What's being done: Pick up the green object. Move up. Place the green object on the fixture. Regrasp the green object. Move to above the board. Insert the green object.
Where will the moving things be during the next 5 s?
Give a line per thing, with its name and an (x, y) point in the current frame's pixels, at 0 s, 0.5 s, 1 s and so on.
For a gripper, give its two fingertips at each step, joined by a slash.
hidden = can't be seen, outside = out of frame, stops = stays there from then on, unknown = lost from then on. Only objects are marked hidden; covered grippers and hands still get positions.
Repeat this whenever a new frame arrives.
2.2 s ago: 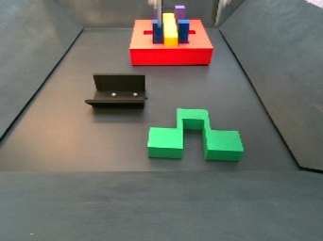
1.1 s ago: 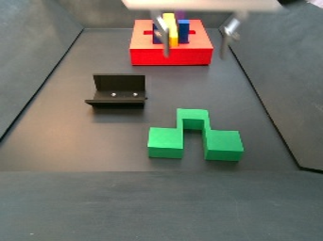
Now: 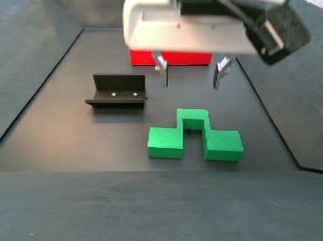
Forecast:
green arch-shaped block: (195, 136) (195, 136) (195, 136) (195, 136) (196, 135) (198, 133) (197, 132) (194, 129) (196, 117) (192, 108) (177, 98)
gripper: (165, 83)/(211, 86) (166, 100)/(209, 101) (166, 113)/(207, 114) (173, 119)/(212, 119) (173, 121)/(212, 122) (184, 119)/(201, 120) (182, 118)/(200, 118) (181, 114)/(198, 115) (182, 98)/(200, 98) (182, 96)/(201, 96) (167, 84)/(185, 87)

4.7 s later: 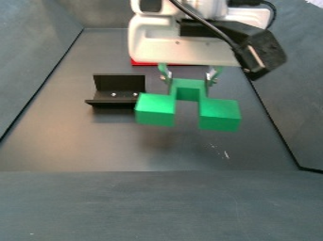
green arch-shaped block: (188, 106) (169, 93) (148, 78) (125, 64) (110, 61) (92, 54) (82, 51) (87, 48) (99, 49) (104, 59) (109, 71)
gripper: (177, 92)/(195, 93) (162, 75)/(181, 79) (147, 57)/(167, 64) (126, 44)/(147, 51) (110, 40)/(131, 47) (97, 33)/(118, 40) (82, 24)/(105, 30) (82, 20)/(103, 24) (93, 24)/(112, 27) (96, 35)/(114, 36) (100, 48)/(116, 47)

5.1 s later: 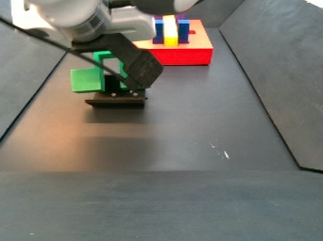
green arch-shaped block: (110, 74) (107, 75) (109, 76) (112, 78) (112, 80) stops
gripper: (100, 49)/(117, 48) (97, 53)/(113, 53) (100, 52)/(117, 53) (104, 57)/(120, 57) (105, 61)/(120, 61) (95, 61)/(130, 60) (85, 32)/(126, 32) (87, 22)/(126, 18) (95, 21)/(130, 10) (103, 17)/(137, 5) (105, 7)/outside

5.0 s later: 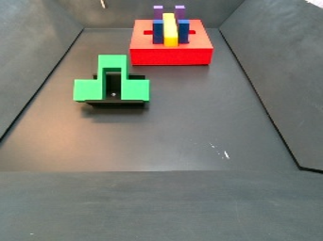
gripper: (105, 7)/outside (98, 1)/outside (96, 15)/(124, 11) (89, 28)/(120, 24) (96, 38)/(130, 31) (111, 47)/(144, 38) (104, 45)/(137, 40) (101, 42)/(134, 43) (101, 37)/(133, 41) (96, 34)/(130, 37) (91, 36)/(127, 39)

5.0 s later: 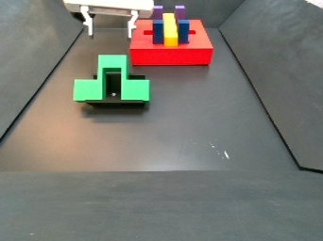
green arch-shaped block: (112, 82) (112, 82) (112, 82) (112, 82) (112, 82) (112, 81) (113, 79) (115, 78) (117, 77) (110, 56) hidden
gripper: (91, 36)/(127, 39) (87, 45)/(123, 45) (90, 53)/(125, 51) (96, 61)/(130, 59) (96, 70)/(131, 67) (103, 70)/(125, 68) (105, 68)/(120, 67) (106, 66)/(122, 65) (109, 67)/(125, 66) (98, 20)/(117, 18) outside

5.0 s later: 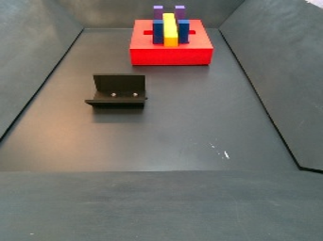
green arch-shaped block: hidden hidden hidden hidden hidden hidden (161, 1) (160, 3) (164, 6) (172, 10) (171, 12)

